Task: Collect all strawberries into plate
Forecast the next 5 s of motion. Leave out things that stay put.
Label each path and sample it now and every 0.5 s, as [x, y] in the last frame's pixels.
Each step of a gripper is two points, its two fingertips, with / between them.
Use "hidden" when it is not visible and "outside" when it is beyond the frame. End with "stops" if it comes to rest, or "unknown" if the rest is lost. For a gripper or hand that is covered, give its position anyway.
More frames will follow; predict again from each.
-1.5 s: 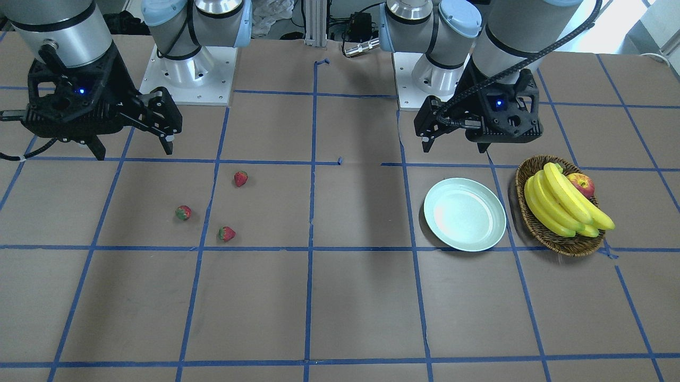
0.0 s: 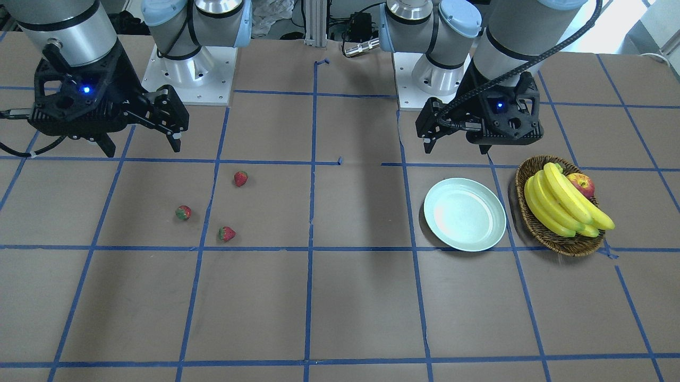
red strawberry: [184, 213] [184, 213] [184, 213] [184, 213] [184, 213] [197, 214] [235, 216] [274, 217] [308, 217] [330, 213] [331, 213]
robot's right gripper: [174, 148]/[113, 153] [182, 164]/[124, 168] [199, 198]/[151, 202] [206, 208]/[166, 211] [202, 208]/[165, 211] [198, 209]/[173, 211] [188, 214]/[174, 216] [241, 226]/[227, 228] [330, 214]/[317, 215] [346, 210]/[320, 213] [291, 212]/[251, 218]

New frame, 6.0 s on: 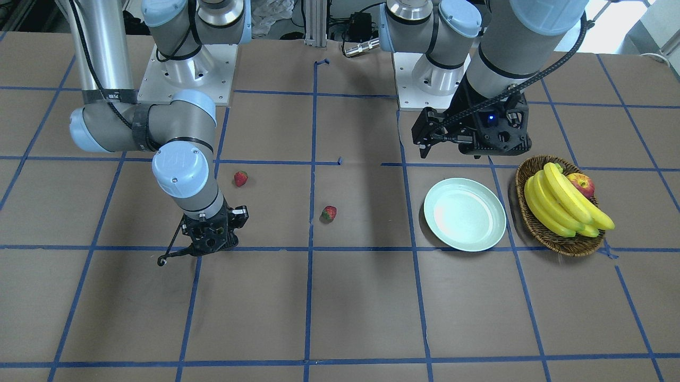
robot's right gripper: [233, 234]/[215, 238] [279, 232]/[265, 235] [358, 202]/[345, 205] [361, 205]/[347, 207] [342, 190]/[305, 194] [280, 176]/[244, 183] [265, 174]/[231, 179] [256, 180]/[238, 183] [288, 195]/[276, 197] [341, 193]/[329, 195] [344, 192]/[315, 196]

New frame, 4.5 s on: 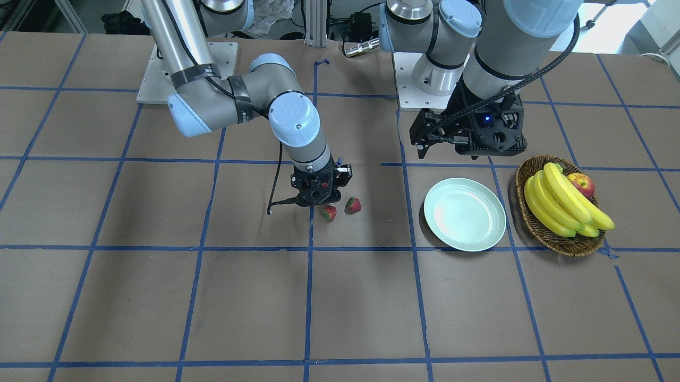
red strawberry: [353, 205] [353, 205] [353, 205] [353, 205] [353, 205] [353, 205] [353, 205] [353, 205] [357, 207] [370, 213] [378, 216]
robot's left gripper: [471, 155]/[423, 155] [471, 155]/[423, 155] [458, 167]/[411, 167] [447, 172]/[400, 171] [445, 174]/[399, 173] [429, 189]/[384, 190] [391, 205]/[352, 207] [382, 200]/[347, 202] [375, 199]/[346, 200] [365, 204]/[355, 205] [408, 208]/[398, 208]
robot's right gripper: [342, 193]/[330, 195] [343, 192]/[312, 196] [273, 198]/[228, 203] [203, 213]/[152, 213] [192, 165]/[138, 163] [184, 134]/[126, 134] [190, 152]/[131, 153] stops

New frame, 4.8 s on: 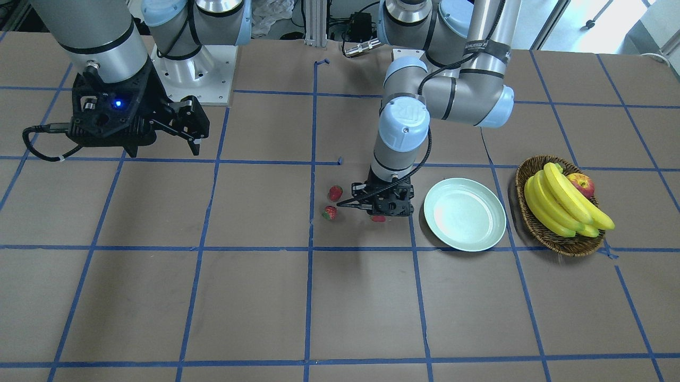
red strawberry: [378, 216] hidden hidden hidden [447, 202] [447, 202] [447, 202] [447, 202] hidden hidden hidden
robot's left gripper: [381, 209]/[371, 209] [444, 199]/[434, 199] [456, 190]/[429, 192] [407, 196]/[371, 192] [366, 200]/[332, 194] [350, 195]/[321, 190] [342, 196]/[329, 194] [361, 202]/[349, 200] [437, 214]/[424, 212] [461, 212]/[443, 209] [431, 216]/[393, 214]

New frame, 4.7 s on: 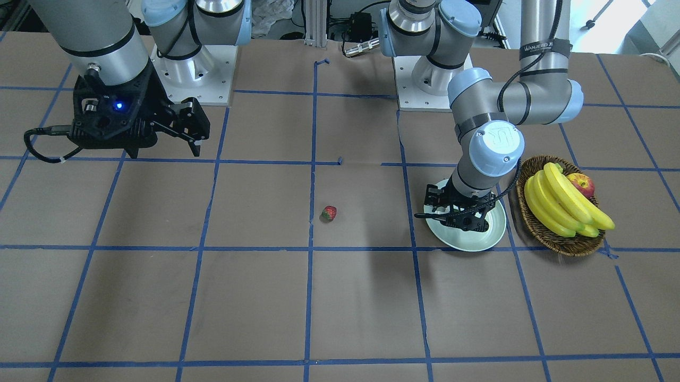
red strawberry: [329, 213] hidden hidden hidden hidden hidden hidden [483, 235] stops
robot's left gripper: [462, 213]/[436, 209] [406, 216]/[367, 216] [357, 215]/[320, 218] [347, 213]/[317, 216] [346, 217]/[332, 217] [429, 227]/[415, 226] [477, 215]/[463, 213] [481, 217]/[451, 215] [463, 186]/[415, 182] [471, 163]/[419, 159] [469, 159]/[417, 155]

